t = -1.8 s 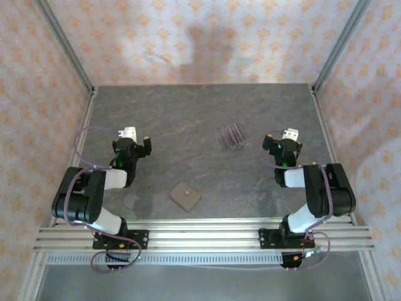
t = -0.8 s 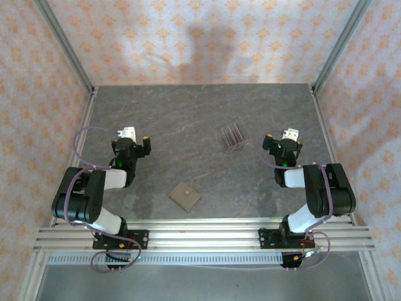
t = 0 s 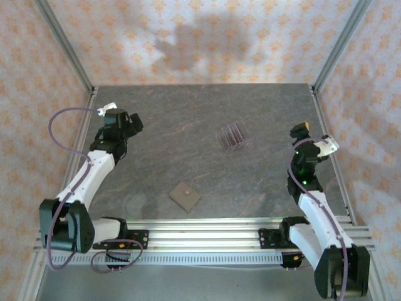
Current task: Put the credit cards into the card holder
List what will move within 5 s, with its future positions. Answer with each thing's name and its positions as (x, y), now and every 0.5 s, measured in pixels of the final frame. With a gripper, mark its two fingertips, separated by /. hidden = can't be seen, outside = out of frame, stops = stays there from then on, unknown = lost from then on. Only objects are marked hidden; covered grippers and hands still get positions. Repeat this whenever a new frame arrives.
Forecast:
taupe card holder: (185, 196) (185, 196) (185, 196) (192, 193) (196, 190) (199, 188) (200, 189) (200, 189) (201, 190) (202, 191) (204, 192)
robot's left gripper: (111, 128)/(133, 118) (149, 165)/(163, 159) (172, 196)/(180, 192) (181, 189)/(188, 186) (199, 171)/(205, 169) (185, 184)/(190, 183) (183, 186)/(188, 185) (183, 185)/(189, 184) (184, 184)/(189, 183) (189, 183)/(195, 182) (190, 185)/(195, 184)
robot's right gripper: (307, 125)/(320, 143) (266, 131)/(284, 144) (243, 139)/(264, 147) (241, 142)/(261, 149) (234, 147)/(256, 152) (213, 171)/(225, 171) (203, 180)/(211, 180) (199, 184)/(206, 183) (201, 185)/(206, 185) (206, 186)/(206, 186) (211, 181)/(211, 181)

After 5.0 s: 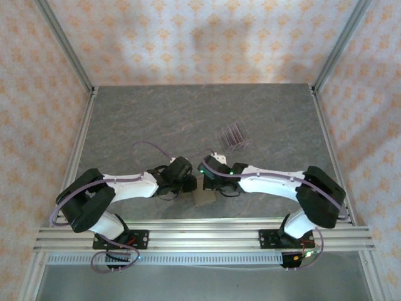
taupe card holder: (204, 192) (211, 184) (215, 183) (219, 182) (220, 182) (220, 182) (220, 182) (221, 182) stops
robot's left gripper: (190, 185)/(195, 184) (198, 175)/(202, 175) (202, 173)/(206, 172) (203, 169)/(208, 169) (200, 171)/(205, 171) (208, 174)/(212, 174) (210, 178)/(214, 178) (210, 179)/(214, 179) (210, 179)/(214, 179) (210, 179)/(214, 179) (205, 179)/(214, 178)
robot's right gripper: (211, 181)/(211, 181) (219, 173)/(219, 173) (235, 174)/(242, 178) (227, 163)/(228, 164) (228, 173)/(228, 173) (236, 172)/(236, 172) (220, 175)/(220, 175) (228, 178)/(230, 179) (227, 179)/(234, 182) (228, 179)/(230, 179) (230, 174)/(230, 174)

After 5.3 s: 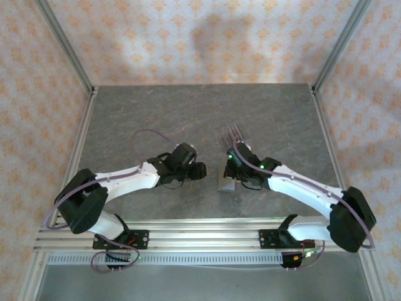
taupe card holder: (226, 179) (220, 179) (217, 179) (214, 179) stops
robot's left gripper: (195, 173)/(204, 171) (174, 179)/(184, 177) (171, 182)/(181, 180) (170, 182)/(180, 179) (180, 175)/(184, 174) (191, 178)/(191, 178) (197, 180)/(197, 180) stops
robot's right gripper: (230, 169)/(230, 169) (210, 170)/(210, 170) (197, 174)/(204, 174) (194, 178)/(205, 179) (191, 173)/(203, 178) (194, 171)/(204, 177) (202, 171)/(215, 175) (217, 170)/(224, 170) (221, 172)/(229, 172) (222, 173)/(227, 172) (223, 172)/(225, 172)

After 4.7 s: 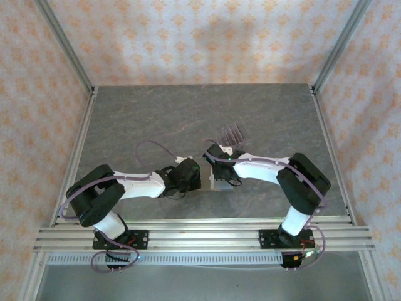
robot's right gripper: (222, 173)/(227, 173) (224, 172)/(224, 172) (212, 169)/(215, 169) (200, 170)/(209, 171) (192, 169)/(202, 172) (196, 166)/(208, 169) (198, 153)/(208, 156) (209, 172)/(211, 173) (214, 155)/(223, 156) (224, 132)/(231, 132) (220, 132)/(225, 132)

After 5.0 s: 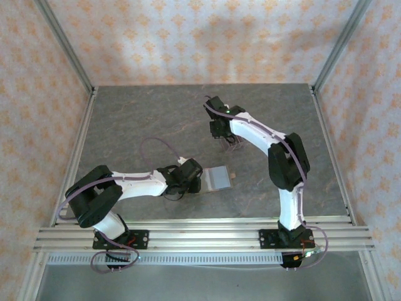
robot's right gripper: (220, 132)/(225, 132) (221, 135)/(225, 134) (221, 134)/(225, 134) (222, 134)/(226, 133) (224, 136)/(226, 136) (225, 136)/(225, 135) (225, 133)/(225, 133) (222, 131)/(222, 131) (221, 170)/(221, 170) stops

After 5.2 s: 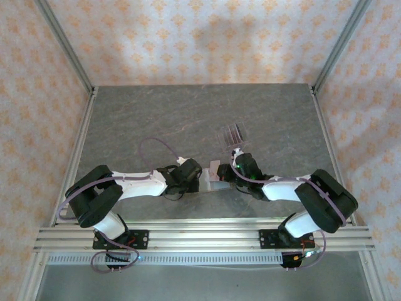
pale pink credit card: (214, 171) (213, 172) (212, 173) (212, 176) (211, 178) (211, 178) (211, 179) (211, 179) (207, 179) stops
robot's right gripper: (218, 169)/(218, 169) (217, 170)/(217, 170) (214, 169)/(214, 169) (216, 172)/(216, 172) (214, 175)/(214, 175) (216, 178)/(216, 178) (216, 178)/(216, 178) (216, 179)/(216, 179) (211, 179)/(211, 179) (207, 178)/(209, 179) (208, 177)/(215, 180)

